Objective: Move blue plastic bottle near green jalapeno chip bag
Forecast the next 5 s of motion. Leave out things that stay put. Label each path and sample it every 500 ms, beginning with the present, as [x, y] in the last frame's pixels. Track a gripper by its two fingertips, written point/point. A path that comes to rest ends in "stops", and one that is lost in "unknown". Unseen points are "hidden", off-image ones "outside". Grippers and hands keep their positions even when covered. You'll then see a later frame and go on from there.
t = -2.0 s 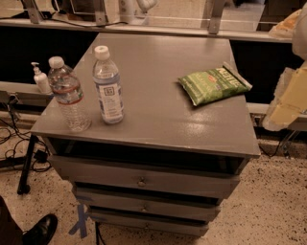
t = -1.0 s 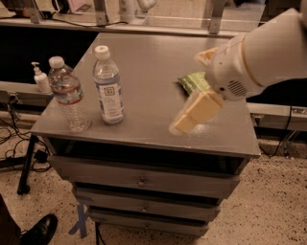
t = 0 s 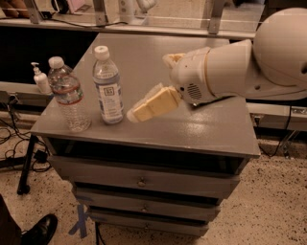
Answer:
blue-labelled plastic bottle: [108, 87] [108, 87] [108, 87] [108, 87] [108, 87] [108, 87] [108, 87] [108, 87] [108, 87] [113, 83] [118, 84]
robot gripper with yellow fingers: [130, 116]/[164, 58] [125, 116]/[161, 60] [120, 115]/[158, 62] [119, 111]/[157, 64] [116, 109]/[155, 65] [113, 107]/[151, 67] [107, 106]/[145, 68] [102, 105]/[139, 69] [96, 102]/[130, 71] [105, 98]/[122, 78] [110, 99]/[123, 82]

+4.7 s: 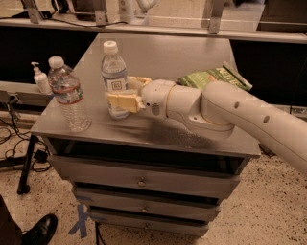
blue-labelled plastic bottle: [115, 82] [120, 83] [135, 76] [148, 69] [150, 68] [166, 57] [181, 44] [187, 34] [192, 32] [197, 31] [198, 32]
robot gripper with yellow fingers: [107, 97]/[120, 81] [112, 100]/[125, 83] [126, 95]/[140, 77] [139, 90]/[153, 70] [141, 89]/[154, 69] [156, 76]/[170, 59] [170, 61]/[185, 47] [176, 49]/[190, 37] [181, 45]/[195, 36] [186, 42]/[199, 34] [187, 42]/[200, 34]

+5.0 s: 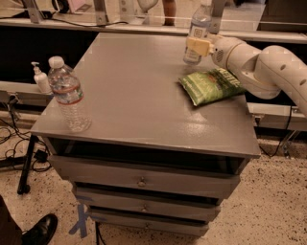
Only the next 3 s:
blue-labelled plastic bottle: [198, 32] [200, 34] [206, 38] [209, 43] [208, 44] [207, 44] [206, 43]
robot gripper with yellow fingers: [187, 42]/[200, 34] [189, 44]/[202, 37] [194, 48]/[208, 41] [193, 56]/[218, 48] [190, 60]/[231, 50] [201, 56]/[246, 42] [223, 45]/[272, 22]

